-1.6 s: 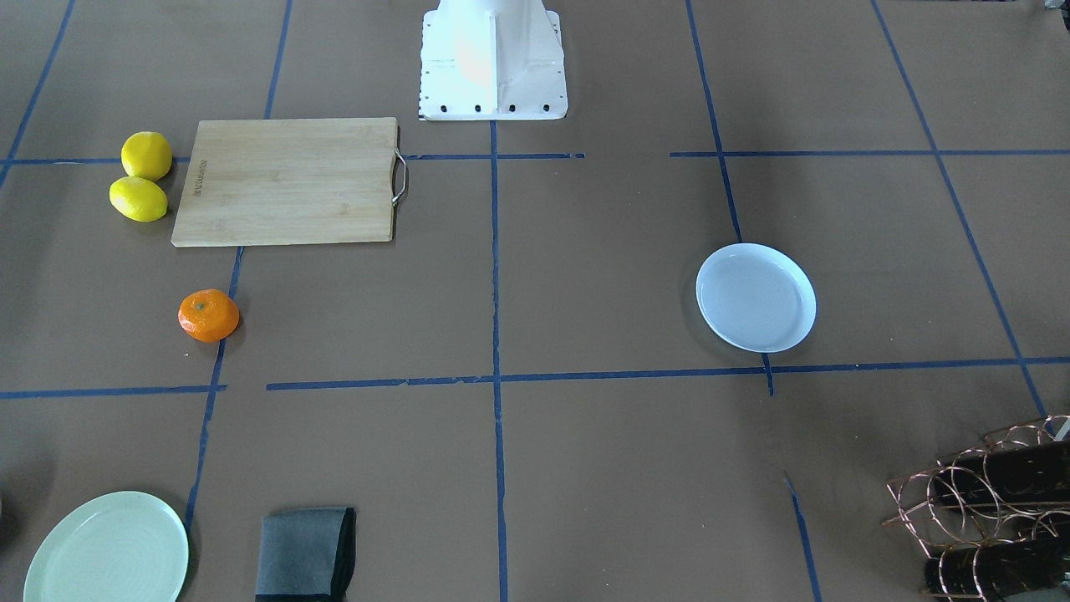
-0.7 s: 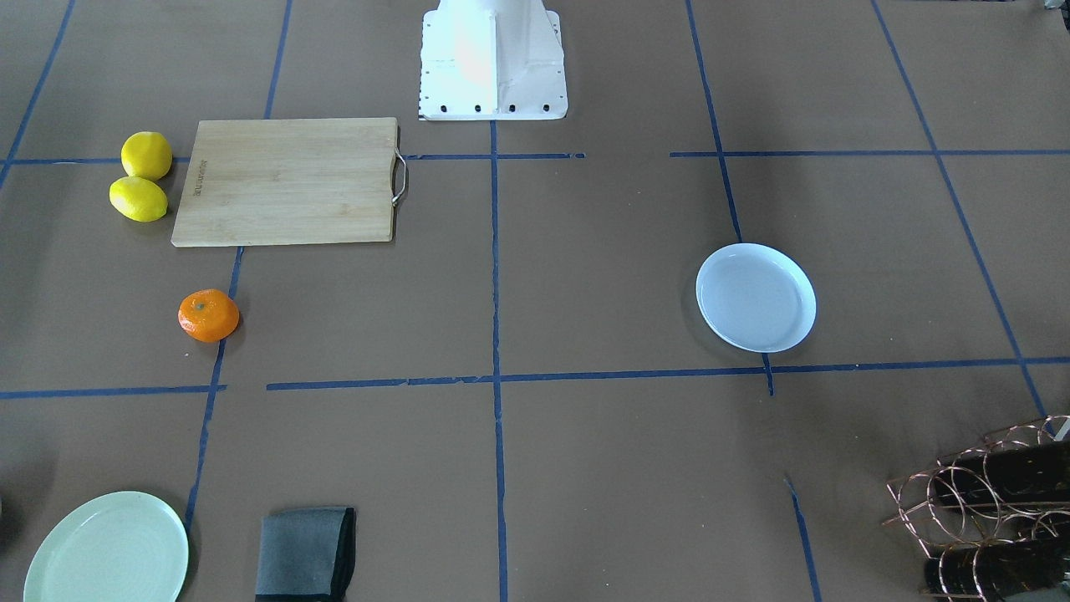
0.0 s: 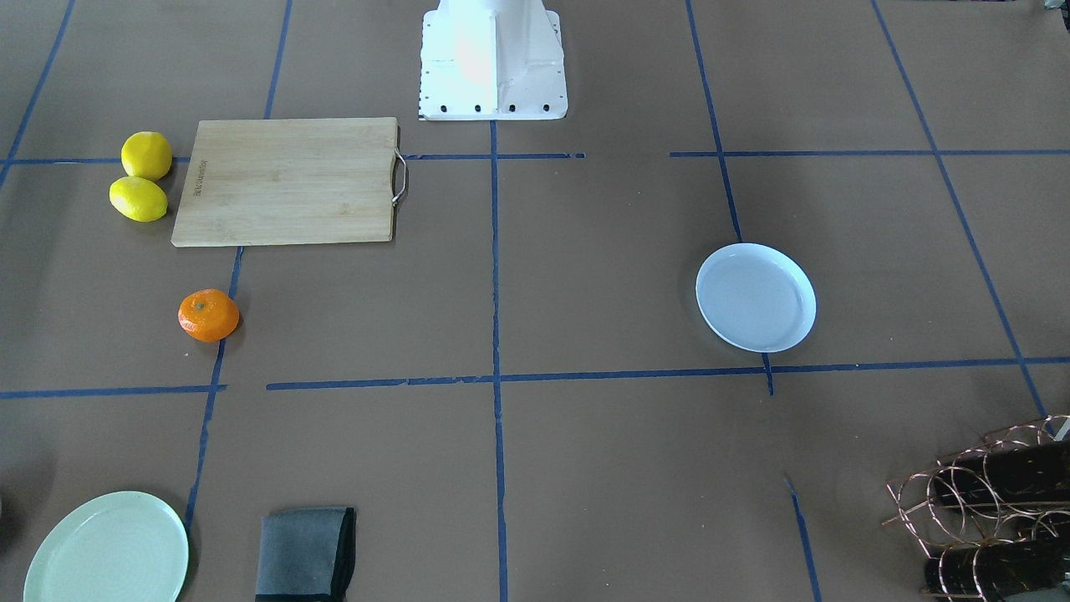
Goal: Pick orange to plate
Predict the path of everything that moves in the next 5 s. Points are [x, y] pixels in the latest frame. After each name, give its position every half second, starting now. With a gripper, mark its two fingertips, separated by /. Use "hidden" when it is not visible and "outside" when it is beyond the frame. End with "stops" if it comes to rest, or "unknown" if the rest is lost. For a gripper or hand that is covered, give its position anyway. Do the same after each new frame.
light blue plate: [756, 298] [756, 298] [756, 298] [756, 298] [757, 298] [759, 298] [741, 296] [708, 296] [609, 296] [509, 296] [495, 296]
robot's left gripper: outside outside [1013, 286]/[943, 258] [879, 293]/[823, 283] [847, 301]/[803, 298] [826, 304]/[805, 302] [806, 300]/[804, 300] [737, 312]/[736, 312] [581, 302]/[580, 302] [557, 293]/[545, 292] [600, 298]/[551, 287]

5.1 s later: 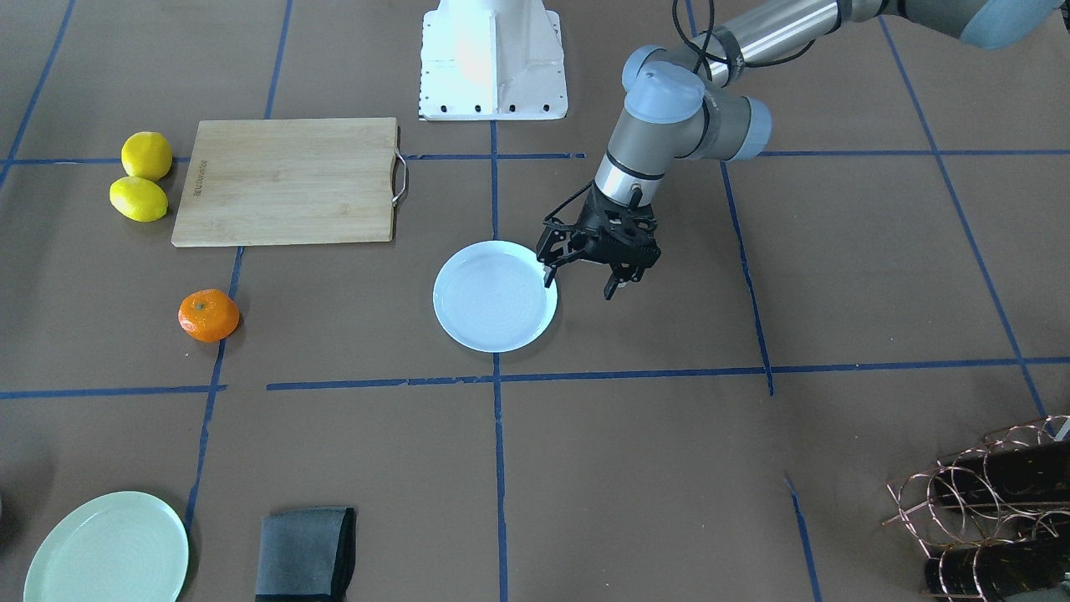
orange: [209, 314] [209, 314] [209, 314] [209, 314] [209, 314] [209, 314] [209, 314] [209, 314] [209, 314] [266, 316] [335, 315]
robot's left gripper: [636, 299]/[578, 284] [870, 323]/[797, 295] outside/[1045, 281] outside outside stops
robot's right gripper: outside outside outside outside [51, 278]/outside [166, 297]/[93, 314] [212, 302]/[144, 316] [233, 306]/[168, 321] [238, 312]/[174, 327] [254, 319]/[204, 330] [371, 312]/[322, 318]

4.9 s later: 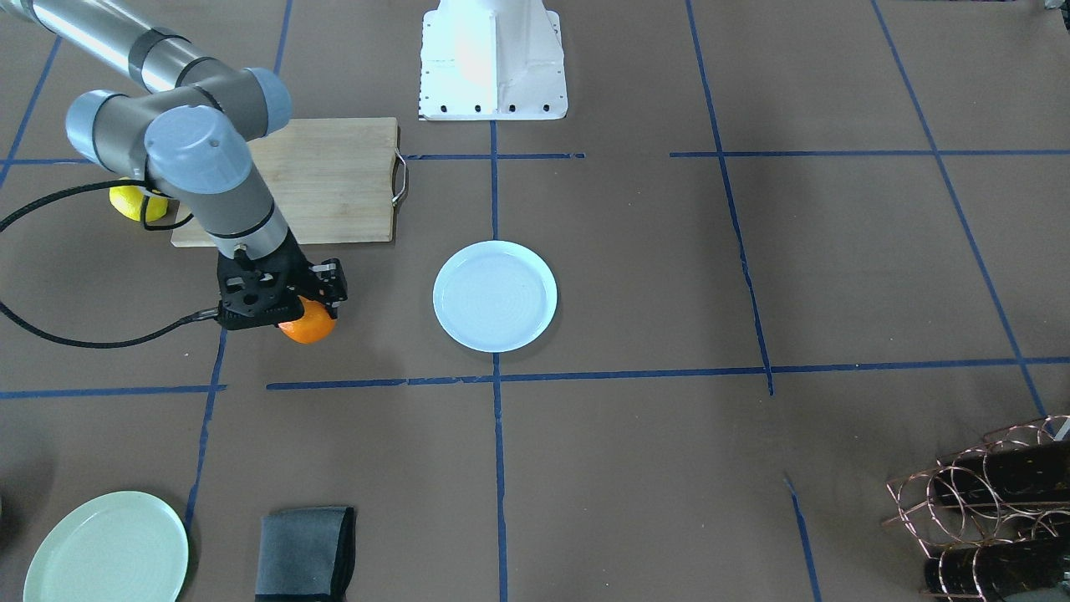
orange: [306, 318] [409, 308] [484, 300] [487, 299] stops
robot's right gripper: [334, 316]/[284, 324] [461, 309]/[413, 310] [513, 303]/[468, 301] [521, 299]/[466, 296] [508, 301]/[444, 299] [348, 324]/[273, 335] [81, 321]/outside outside outside outside outside

